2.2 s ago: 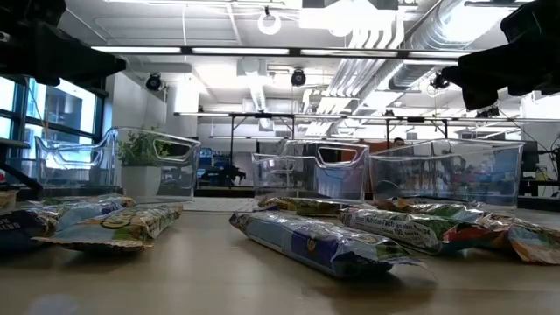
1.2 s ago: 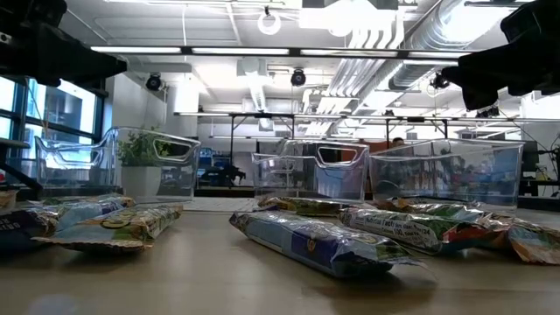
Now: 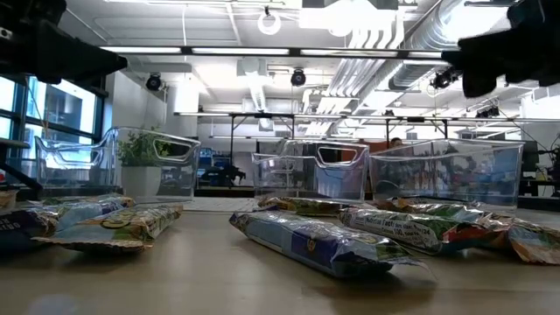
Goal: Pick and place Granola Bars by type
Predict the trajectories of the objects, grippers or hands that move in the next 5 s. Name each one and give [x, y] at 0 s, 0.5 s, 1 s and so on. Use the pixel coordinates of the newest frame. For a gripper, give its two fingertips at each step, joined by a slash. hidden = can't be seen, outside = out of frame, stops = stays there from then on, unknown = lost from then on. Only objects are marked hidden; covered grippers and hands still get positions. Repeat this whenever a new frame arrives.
brown Chewy granola bar: [304, 207] [304, 207] [304, 207] [304, 207] [307, 199] [307, 201] [307, 201] [287, 125] [300, 110] [298, 168] [297, 193]
robot's left gripper: [125, 61]/[116, 57] [131, 31]/[124, 22] outside outside stops
robot's right gripper: [457, 43]/[444, 53] [454, 12]/[445, 23] [405, 4]/[400, 14] [327, 90]/[325, 96] [324, 210]/[322, 209] [326, 216]/[324, 215] [325, 216]/[324, 215] [291, 133]/[293, 133] [301, 129]/[303, 129] [304, 187]/[305, 186] [312, 193]/[313, 191]

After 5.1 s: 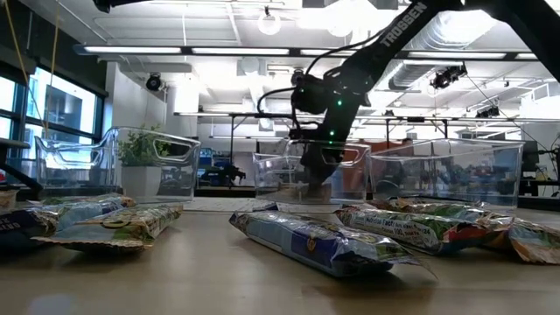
green and orange granola bar: [121, 227] [121, 227] [121, 227] [121, 227] [121, 227] [121, 227] [121, 227] [103, 226] [85, 226] [118, 184] [217, 122]
blue and purple granola bar: [54, 221] [54, 221] [54, 221] [54, 221] [54, 221] [54, 221] [54, 221] [46, 221] [38, 220] stops
robot's left gripper: outside outside outside outside outside outside [159, 6]/outside [160, 9]/[156, 1] [155, 12]/[149, 3] stops
robot's right gripper: [311, 193]/[313, 191] [309, 177]/[310, 175] [282, 148]/[284, 146] [237, 111]/[237, 112] [219, 86]/[215, 87] [211, 66]/[190, 77] [161, 73]/[128, 78] [173, 206]/[122, 194] [138, 242]/[94, 216] [140, 219]/[129, 211] [232, 100]/[230, 98]

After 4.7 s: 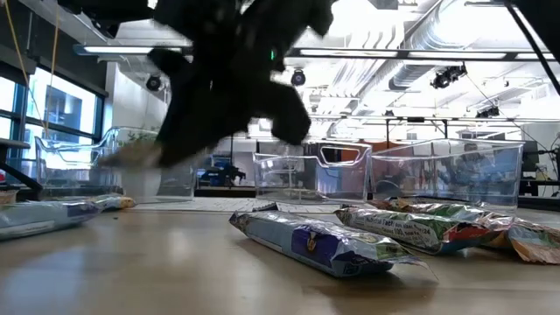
green and orange granola bar: [140, 155] [269, 100] [296, 117] [297, 152] [298, 187] [298, 194] stops
robot's left gripper: [154, 12]/[148, 3] [154, 10]/[149, 1] [154, 11]/[149, 1] [154, 11]/[149, 2] [154, 11]/[149, 2] [162, 15]/[161, 2] [114, 110]/[121, 104] [72, 178]/[84, 179] [78, 194]/[90, 196] [87, 197]/[98, 199] [102, 192]/[113, 199]
robot's right gripper: [162, 155]/[158, 151] [285, 88]/[284, 86] [302, 142]/[303, 142] [308, 170]/[309, 170] [280, 149]/[282, 146] [247, 116]/[247, 114] stops

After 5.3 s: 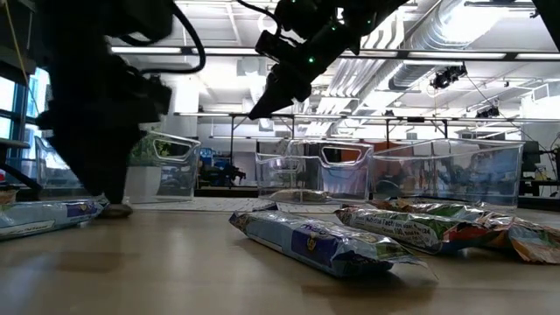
green and orange granola bar: [96, 207] [107, 208] [107, 208] [116, 208] [155, 207] [157, 207] [176, 191] [223, 154] [265, 141] [299, 164] [319, 182]
robot's left gripper: [96, 198]/[115, 204] [108, 185]/[136, 184] [101, 194]/[143, 191] [100, 201]/[132, 204] [160, 196]/[158, 199] [184, 169]/[156, 178] [176, 206]/[150, 215] [198, 196]/[193, 197] [294, 96]/[296, 98] [313, 147]/[316, 148] [315, 153]/[322, 156]
robot's right gripper: [249, 118]/[249, 117] [248, 117]/[249, 116] [250, 129]/[250, 128] [248, 127]/[248, 125] [247, 126]/[247, 124] [251, 130]/[251, 129] [278, 149]/[278, 144] [299, 108]/[298, 104] [358, 44]/[358, 46] [366, 38]/[366, 40] [365, 38]/[365, 40]

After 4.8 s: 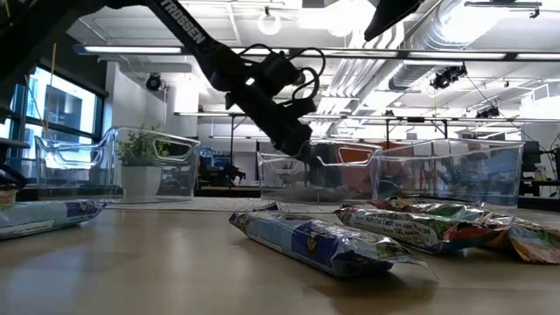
green and orange granola bar: [319, 178] [319, 190] [318, 194] stops
orange-edged granola bar: [4, 200] [4, 200] [4, 200] [4, 200] [4, 200] [4, 200] [19, 184] [122, 138] [255, 115] [287, 141] [298, 169]
robot's left gripper: [314, 163]/[319, 165] [312, 114]/[318, 115] [217, 106]/[215, 97] [73, 152]/[78, 149] outside outside outside [154, 122]/[157, 122] [279, 103]/[282, 102] [293, 139]/[296, 138] [298, 163]/[305, 162]
robot's right gripper: [366, 39]/[366, 41] [364, 37]/[365, 40] [363, 38]/[364, 40] [356, 33]/[358, 35] [351, 28]/[353, 30] [344, 32]/[346, 34] [329, 33]/[331, 35] [331, 34]/[332, 36] [369, 62]/[370, 64] [388, 73]/[391, 73] [387, 73]/[390, 73]

